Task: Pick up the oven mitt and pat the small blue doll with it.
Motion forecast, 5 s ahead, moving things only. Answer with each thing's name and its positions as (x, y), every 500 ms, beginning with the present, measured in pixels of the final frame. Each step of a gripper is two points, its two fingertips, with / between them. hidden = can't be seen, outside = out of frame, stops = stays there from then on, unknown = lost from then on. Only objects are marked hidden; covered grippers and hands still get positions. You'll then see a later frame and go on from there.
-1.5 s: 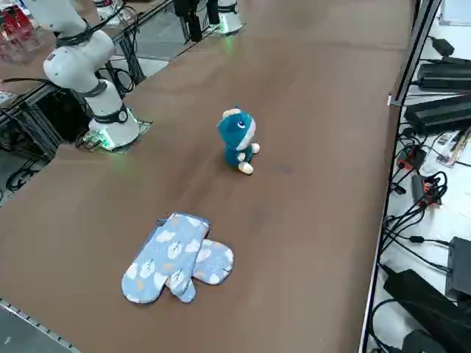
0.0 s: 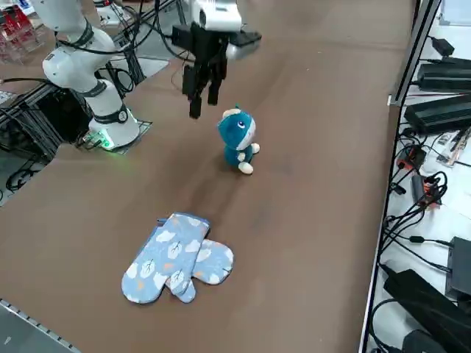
gripper: (193, 118)/(212, 106) (189, 170)/(206, 156) (186, 204)/(199, 189) (185, 221)/(198, 208) (183, 226)/(197, 214) (181, 228)/(195, 217) (179, 231)/(192, 221) (176, 234)/(188, 225) (179, 233)/(183, 230) (181, 232)/(182, 231) (179, 221)/(180, 220)

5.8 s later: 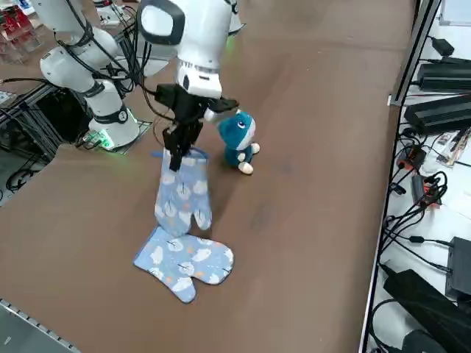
blue patterned oven mitt: (183, 192) (200, 170) (217, 147) (240, 134) (247, 136) (236, 144) (240, 145) (249, 144) (245, 144) (218, 145) (233, 136)
gripper: (175, 168)/(176, 167) (175, 128)/(176, 128) (201, 116)/(202, 116) (237, 109)/(239, 108) (259, 105)/(261, 104) (241, 116)/(243, 115) (225, 111)/(227, 110) (244, 108)/(245, 107) (240, 128)/(242, 127) (215, 117)/(216, 116) (230, 109)/(231, 108)

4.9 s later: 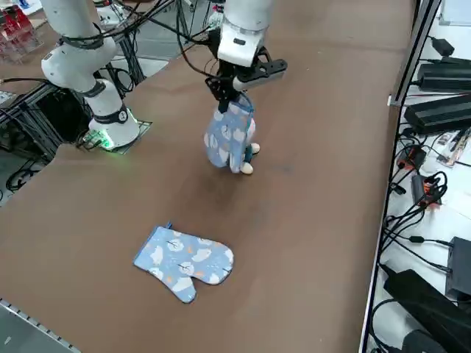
blue patterned oven mitt: (229, 135) (244, 142) (215, 176) (172, 219) (128, 262) (140, 262) (151, 263) (163, 263) (165, 261) (168, 258) (169, 257)
gripper: (224, 110)/(225, 110) (242, 116)/(244, 116) (218, 139)/(220, 139) (162, 176)/(163, 175) (115, 234)/(117, 233) (124, 256)/(125, 255) (156, 241)/(157, 240) (171, 230)/(171, 229) (179, 225)/(180, 223) (190, 222)/(197, 208) (206, 192)/(217, 176)

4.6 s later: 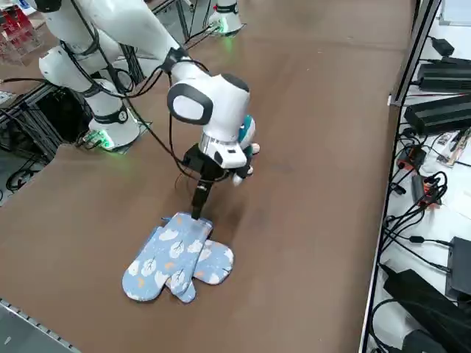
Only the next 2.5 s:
gripper: (195, 218)/(203, 202) (207, 179)/(221, 162) (218, 124)/(237, 104) (222, 71)/(241, 49) (218, 44)/(237, 25) (209, 48)/(228, 29)

